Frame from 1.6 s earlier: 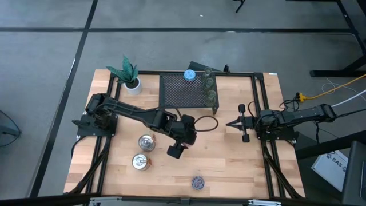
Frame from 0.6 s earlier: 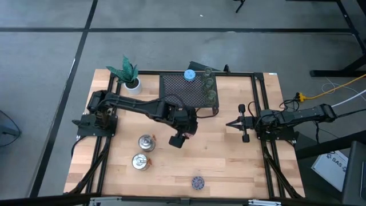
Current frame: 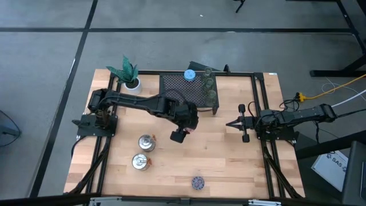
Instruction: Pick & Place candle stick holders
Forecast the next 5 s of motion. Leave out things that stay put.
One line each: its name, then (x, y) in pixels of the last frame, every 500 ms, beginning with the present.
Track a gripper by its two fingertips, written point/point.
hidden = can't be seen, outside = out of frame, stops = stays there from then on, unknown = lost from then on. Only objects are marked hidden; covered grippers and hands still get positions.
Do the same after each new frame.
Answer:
pink patterned candle tin: (189, 127) (191, 112) (191, 99) (191, 88) (191, 84) (190, 86) stops
robot's left gripper: (194, 121)/(190, 132) (195, 106)/(192, 118) (194, 92)/(192, 103) (193, 82)/(196, 92) (187, 81)/(194, 89) (189, 83)/(195, 91) (189, 83)/(195, 92) (189, 89)/(194, 101) (197, 121)/(198, 136) (190, 160)/(188, 176) (190, 179)/(187, 195)

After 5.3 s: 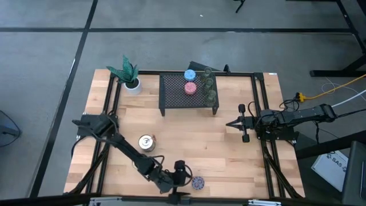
purple patterned candle tin: (198, 183) (198, 183) (198, 183) (198, 183) (198, 183) (198, 183) (199, 180) (201, 176) (202, 174) (203, 165) (204, 153)
robot's left gripper: (193, 179)/(191, 194) (195, 173)/(194, 187) (194, 175)/(191, 189) (196, 174)/(193, 188) (198, 177)/(194, 191) (200, 177)/(196, 190) (203, 174)/(199, 188) (205, 172)/(202, 183) (207, 169)/(204, 181) (210, 163)/(208, 175) (208, 151)/(206, 164)

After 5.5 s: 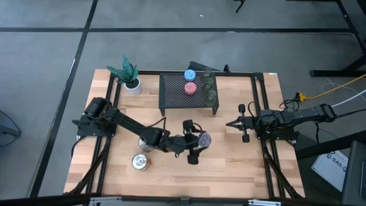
purple patterned candle tin: (204, 140) (201, 127) (198, 118) (194, 104) (191, 101) stops
robot's left gripper: (206, 132)/(209, 145) (204, 120)/(209, 132) (197, 112)/(202, 122) (193, 98)/(199, 108) (190, 95)/(195, 105) (192, 95)/(195, 105) (193, 94)/(197, 104) (193, 94)/(197, 104) (192, 93)/(196, 104) (192, 92)/(197, 105) (196, 92)/(200, 105)

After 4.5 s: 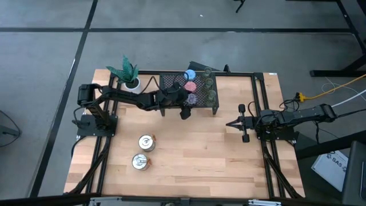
silver candle jar: (147, 143) (147, 143) (147, 143) (147, 143) (147, 143) hidden hidden hidden hidden (165, 136) (164, 136)
robot's left gripper: (192, 92)/(197, 105) (196, 92)/(200, 105) (199, 101)/(200, 117) (194, 119)/(191, 135) (180, 130)/(177, 145) (162, 133)/(164, 147) (148, 138)/(153, 150) (147, 137)/(152, 148) (155, 133)/(156, 141) (175, 135)/(174, 141) (169, 140)/(166, 148)

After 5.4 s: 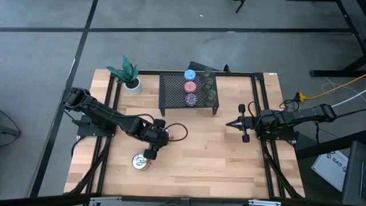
silver candle jar: (164, 136) (165, 137) (166, 137) (167, 138) (168, 139) (169, 140) (169, 135) (168, 123) (168, 111) (165, 123) (149, 188)
robot's left gripper: (165, 139)/(163, 146) (166, 139)/(164, 145) (165, 141)/(165, 141) (166, 143)/(166, 143) (168, 146)/(168, 146) (167, 144)/(167, 144) (166, 140)/(166, 140) (164, 126)/(164, 126) (166, 111)/(166, 111) (168, 93)/(168, 93) (170, 98)/(170, 98)

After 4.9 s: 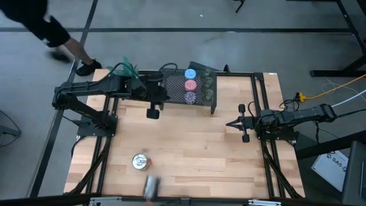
silver candle jar: (151, 188) (139, 187) (127, 186) hidden hidden hidden hidden hidden (105, 183) stops
silver candle jar: (141, 162) (141, 162) (141, 162) (141, 162) (141, 162) (141, 162) (141, 160) (141, 159) (142, 156) (146, 148) (150, 143)
robot's left gripper: (170, 97)/(170, 97) (167, 104)/(166, 104) (154, 135)/(153, 140) (135, 168)/(132, 178) (132, 175)/(129, 185) (139, 170)/(136, 180) (142, 167)/(140, 176) (141, 168)/(140, 173) (142, 160)/(142, 161) (147, 153)/(147, 154) (151, 146)/(151, 150)

